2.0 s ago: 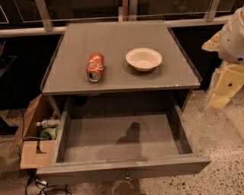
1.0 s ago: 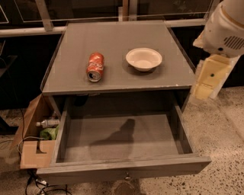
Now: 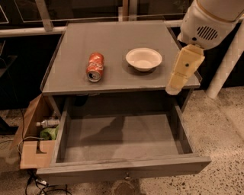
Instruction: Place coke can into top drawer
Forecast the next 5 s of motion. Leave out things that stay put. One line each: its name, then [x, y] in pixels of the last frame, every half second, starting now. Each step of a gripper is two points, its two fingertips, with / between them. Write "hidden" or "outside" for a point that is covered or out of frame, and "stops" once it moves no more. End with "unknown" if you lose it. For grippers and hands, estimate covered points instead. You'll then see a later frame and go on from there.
robot gripper: [172, 93]/[179, 40] [162, 82]/[162, 30] [157, 77]/[153, 26] [149, 75]/[143, 25] [132, 73]/[123, 28] [127, 72]/[118, 28] [111, 69]/[104, 28] [108, 69]/[102, 29] [102, 68]/[98, 30] [96, 66]/[94, 31] [90, 65]/[89, 31]

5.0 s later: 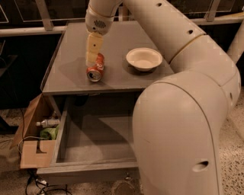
red coke can: [95, 67] [95, 67] [95, 67] [95, 67] [95, 67] [95, 66] [95, 65] [98, 60] [101, 54] [106, 61] [111, 67]
robot gripper: [90, 65]/[89, 31] [91, 71]/[90, 38] [91, 76]/[92, 45] [91, 80]/[93, 50] [91, 79]/[93, 51] [91, 77]/[93, 52] [91, 75]/[94, 53] [94, 70]/[98, 47] [96, 66]/[102, 41] [100, 72]/[108, 46] [104, 79]/[114, 51]

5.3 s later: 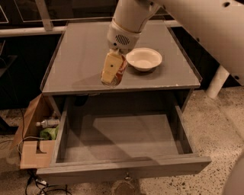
red coke can: [114, 71] [116, 83] [118, 95] [119, 103] [119, 102] [121, 106] [125, 109] [126, 113] [128, 118] [128, 124] [129, 128]
robot gripper: [106, 83]/[117, 54] [107, 95]/[120, 67] [108, 106]/[123, 80] [108, 114]/[125, 88] [108, 113]/[124, 88] [111, 115]/[127, 92] [114, 117]/[132, 96] [114, 121]/[134, 102] [114, 126]/[137, 109] [115, 131]/[138, 115] [115, 134]/[139, 119]

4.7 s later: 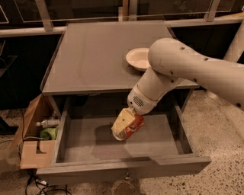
red coke can: [128, 126] [129, 129] [130, 131] [132, 134] [133, 137] [132, 136] [132, 134] [130, 137] [129, 140] [127, 142] [125, 143]
robot gripper: [115, 133]/[139, 118] [115, 135]/[140, 120] [116, 137]/[141, 123] [117, 139]/[143, 127] [118, 141]/[145, 130] [117, 139]/[145, 129] [116, 137]/[145, 128] [114, 140]/[144, 131] [112, 142]/[143, 134] [111, 144]/[141, 137] [111, 143]/[138, 137]

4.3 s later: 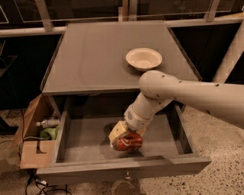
red coke can: [128, 142] [126, 142] [124, 143] [124, 144] [127, 146] [129, 147] [129, 145] [128, 142] [128, 143] [129, 146] [130, 149]
robot gripper: [111, 144]/[142, 136] [111, 143]/[139, 137] [110, 143]/[136, 137] [110, 144]/[136, 139] [112, 145]/[142, 141] [113, 146]/[145, 142] [112, 145]/[145, 142] [112, 141]/[145, 139] [112, 142]/[146, 140] [112, 145]/[146, 143] [113, 148]/[146, 146]

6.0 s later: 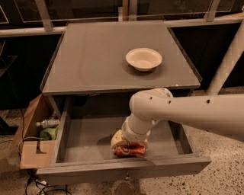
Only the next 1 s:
red coke can: [130, 149] [128, 150] [120, 152]
robot gripper: [113, 149]/[147, 147] [110, 147]/[147, 147] [102, 144]/[149, 147]

